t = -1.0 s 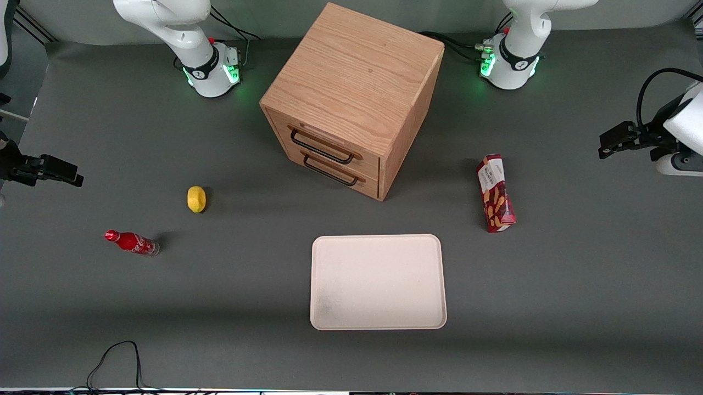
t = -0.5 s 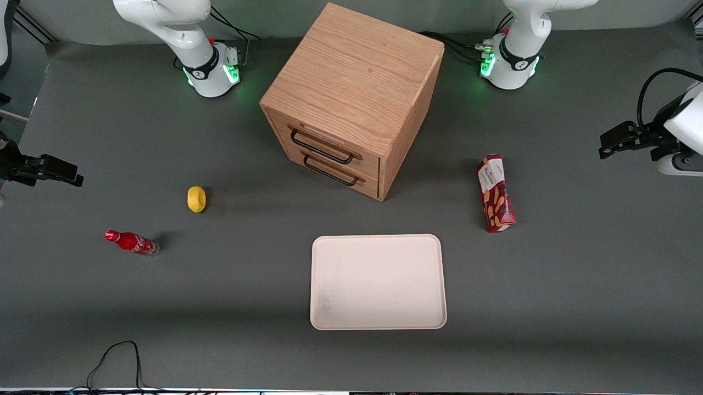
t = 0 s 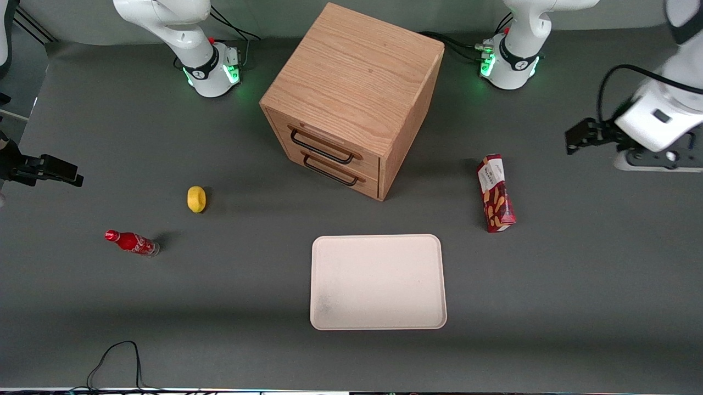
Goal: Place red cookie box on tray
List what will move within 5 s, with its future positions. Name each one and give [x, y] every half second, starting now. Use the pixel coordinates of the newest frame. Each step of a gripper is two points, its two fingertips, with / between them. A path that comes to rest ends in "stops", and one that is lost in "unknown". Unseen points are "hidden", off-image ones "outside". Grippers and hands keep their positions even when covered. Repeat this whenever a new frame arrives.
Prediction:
red cookie box: [497, 193] [497, 193] [497, 193] [497, 193] [497, 193] [497, 193] [497, 193] [506, 189] [548, 160] [553, 166] [503, 203]
gripper: [570, 150]/[617, 151] [540, 122]/[584, 121] [524, 147]/[562, 146] [500, 182]/[533, 181] [491, 192]/[522, 191] [489, 192]/[516, 191] [500, 193]/[502, 193] [509, 190]/[510, 190] [554, 162]/[555, 162] [570, 154]/[571, 154] [507, 209]/[509, 209]

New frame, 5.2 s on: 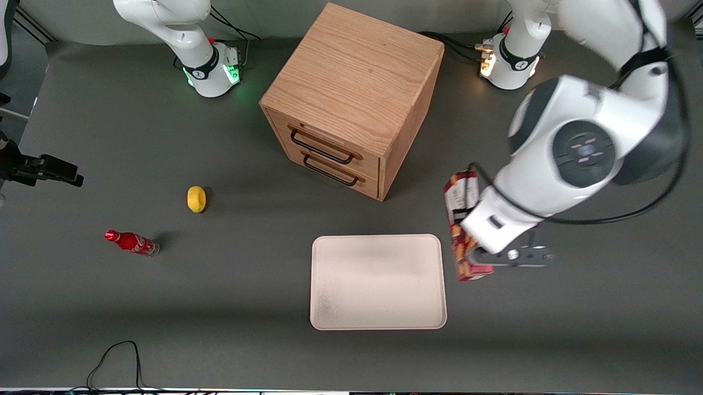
red cookie box: [470, 225] [456, 242] [442, 258] [428, 274] stops
gripper: [471, 229]/[472, 229] [444, 247]/[445, 247] [431, 272]/[432, 272] [429, 276]/[430, 276] [424, 278]/[437, 278] [427, 271]/[463, 270] [458, 223]/[503, 219] [515, 199]/[563, 194] [587, 181]/[634, 177] [602, 180]/[649, 176] [606, 173]/[653, 169]

